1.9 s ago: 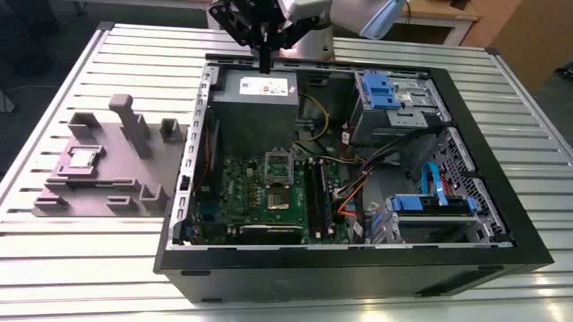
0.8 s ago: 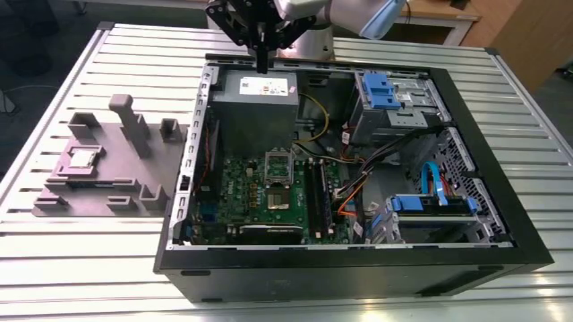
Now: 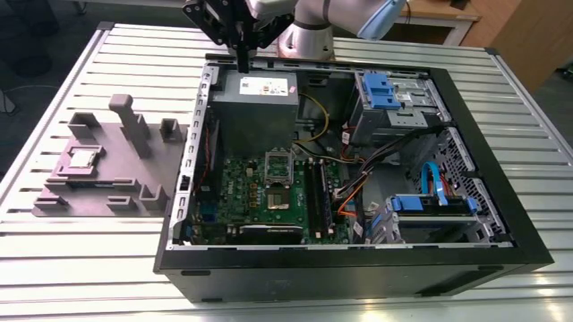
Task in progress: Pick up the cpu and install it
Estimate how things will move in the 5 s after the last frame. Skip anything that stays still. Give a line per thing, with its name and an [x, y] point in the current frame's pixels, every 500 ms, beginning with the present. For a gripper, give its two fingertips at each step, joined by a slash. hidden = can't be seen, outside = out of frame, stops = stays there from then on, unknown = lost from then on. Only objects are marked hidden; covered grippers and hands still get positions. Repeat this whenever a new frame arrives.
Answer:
gripper: [246, 72]/[246, 72] [245, 72]/[245, 72] [243, 72]/[243, 72] [240, 72]/[240, 72] [237, 72]/[237, 72] [235, 72]/[234, 72] [233, 72]/[233, 72] [231, 72]/[231, 72] stops

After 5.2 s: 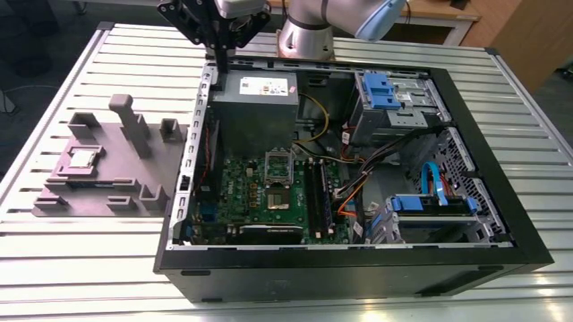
gripper: [226, 72]/[226, 72] [224, 72]/[224, 72] [222, 72]/[222, 72] [220, 72]/[220, 72] [218, 72]/[218, 72] [216, 72]/[216, 72] [214, 72]/[213, 72] [212, 72]/[212, 72] stops

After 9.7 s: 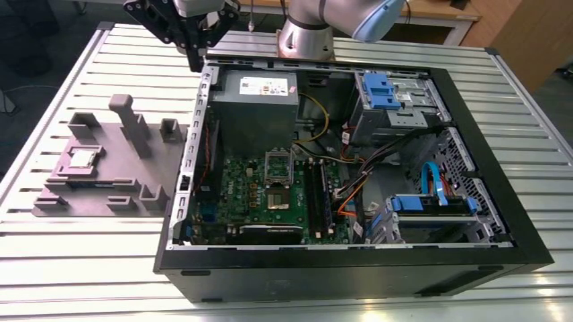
gripper: [200, 72]/[200, 72] [199, 72]/[199, 72] [198, 72]/[198, 72] [197, 72]/[197, 72] [194, 72]/[194, 72] [193, 72]/[193, 72] [190, 72]/[190, 72] [189, 72]/[189, 72] [186, 72]/[185, 72] stops

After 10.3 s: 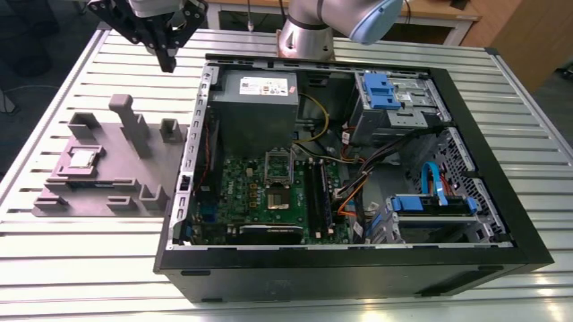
gripper: [172, 73]/[172, 73] [172, 73]/[172, 73] [168, 73]/[168, 73] [167, 73]/[167, 73] [166, 73]/[166, 73] [165, 73]/[165, 73] [164, 73]/[164, 73] stops

